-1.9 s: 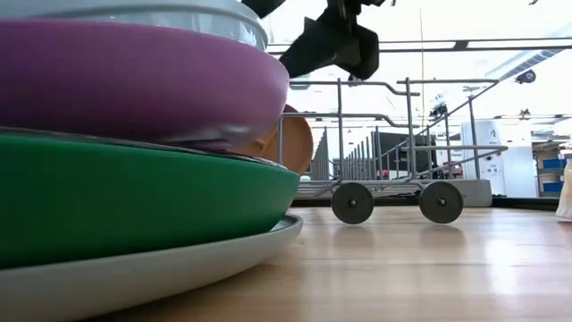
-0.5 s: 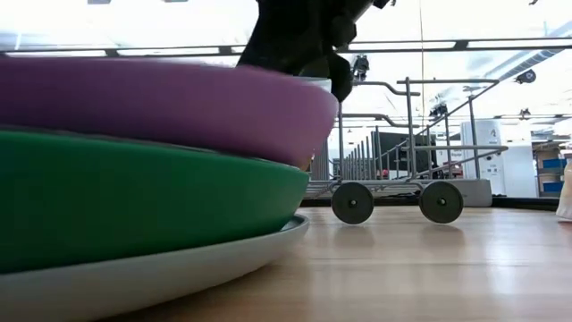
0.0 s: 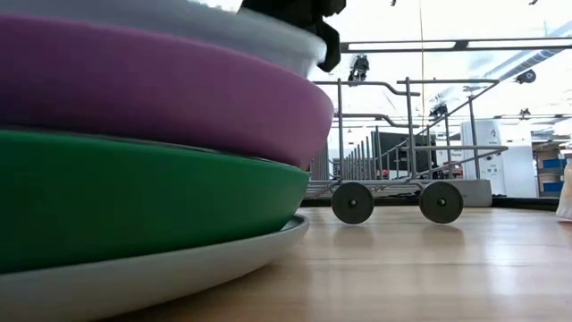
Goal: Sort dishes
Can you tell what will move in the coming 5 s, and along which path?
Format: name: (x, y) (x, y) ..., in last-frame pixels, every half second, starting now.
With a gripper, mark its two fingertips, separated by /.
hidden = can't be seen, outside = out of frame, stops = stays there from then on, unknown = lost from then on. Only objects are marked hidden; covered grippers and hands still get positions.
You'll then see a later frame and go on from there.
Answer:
pale blue dish: (152, 49) (254, 14) (305, 21) (298, 47) (271, 63) (264, 92) hidden hidden hidden hidden hidden
robot's right gripper: (226, 57)/(226, 57) outside outside (341, 16)/(341, 16) (284, 13)/(284, 13) (289, 57)/(289, 57) (292, 75)/(292, 75) (290, 78)/(290, 78) (286, 85)/(286, 84) (280, 92)/(281, 91) (277, 91)/(280, 87)

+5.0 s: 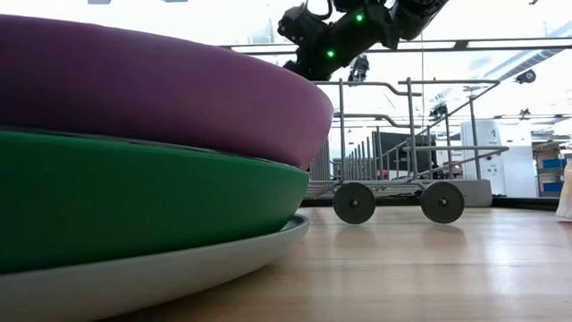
pale blue dish: hidden (286, 125) hidden hidden (268, 133) (273, 134) stops
robot's left gripper: outside outside outside outside outside outside outside outside (84, 7)/(84, 7) outside outside
robot's right gripper: (277, 91)/(280, 87) (276, 77)/(284, 70) (272, 78)/(281, 69) (267, 83)/(279, 73) (266, 81)/(283, 71) (264, 85)/(282, 75) (272, 56)/(289, 52) (317, 19)/(327, 31) outside/(381, 41) (356, 62)/(384, 120) (306, 117)/(344, 167)

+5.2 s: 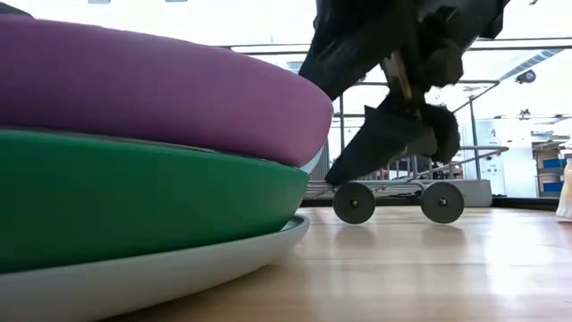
purple plate: (143, 97) (143, 91) (156, 132) hidden hidden (250, 67) hidden (284, 19) (272, 48) (282, 39) (292, 30)
green plate: (130, 200) (130, 200) (145, 197) (197, 174) stops
light grey plate: (130, 268) (130, 268) (147, 277) (206, 304) stops
robot's left gripper: outside outside (15, 156)/(15, 156) (29, 71)/(29, 71) outside outside outside outside outside outside outside
robot's right gripper: (285, 131)/(327, 182) (262, 133)/(297, 174) (275, 147)/(278, 151) (275, 139)/(276, 140) (275, 70)/(276, 71) (307, 27)/(308, 28) outside (327, 1)/(328, 0) (301, 20)/(302, 20) (302, 4)/(303, 4) outside

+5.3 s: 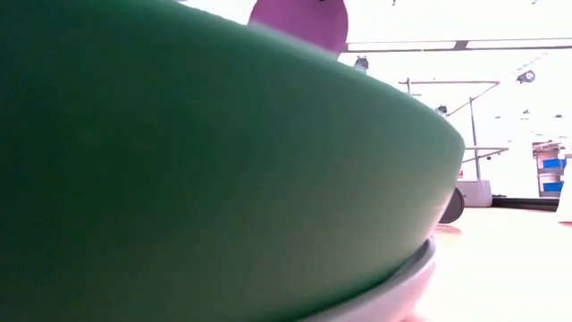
purple plate: (298, 24) (313, 42) (319, 55) hidden hidden hidden hidden hidden hidden hidden hidden
robot's right gripper: outside (337, 2)/(338, 2) (336, 35)/(336, 35) (350, 77)/(350, 76) (348, 88)/(348, 87) (345, 111)/(346, 111) (342, 121)/(342, 121) (340, 134)/(341, 134) (343, 142)/(344, 138) (354, 147)/(357, 139) (379, 134)/(382, 127)

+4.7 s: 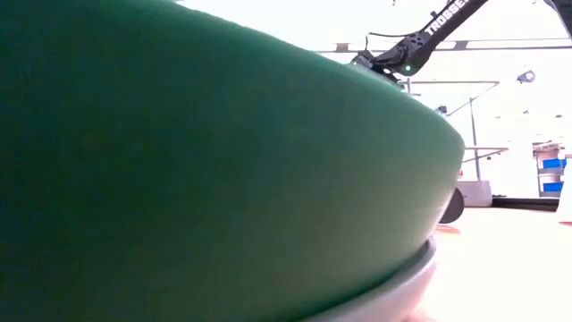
shiny metal plate: hidden hidden hidden hidden hidden hidden hidden (232, 58) (237, 47) (250, 55) (264, 68)
grey wheeled dish rack: (280, 148) (280, 148) (280, 148) (280, 148) (273, 148) (268, 148) stops
robot's right gripper: (359, 146)/(362, 138) (388, 114)/(394, 111) (390, 34)/(393, 42) (444, 16)/(438, 37) (430, 52)/(425, 83) (490, 4)/(475, 55) (533, 87)/(526, 141) (367, 84)/(383, 134) (315, 75)/(338, 125) (250, 105)/(280, 163) (260, 116)/(265, 126)

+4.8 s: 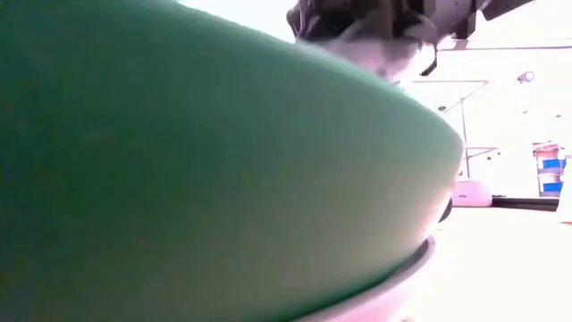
shiny metal plate: (264, 85) (264, 42) (264, 0) hidden (236, 7) (206, 36) hidden hidden hidden hidden hidden
robot's right gripper: (263, 132)/(271, 147) (266, 59)/(268, 64) outside outside outside (210, 14)/(210, 14) (205, 44)/(206, 44) (204, 45)/(204, 45) (202, 53)/(203, 53) (203, 65)/(203, 65) (202, 73)/(203, 73)

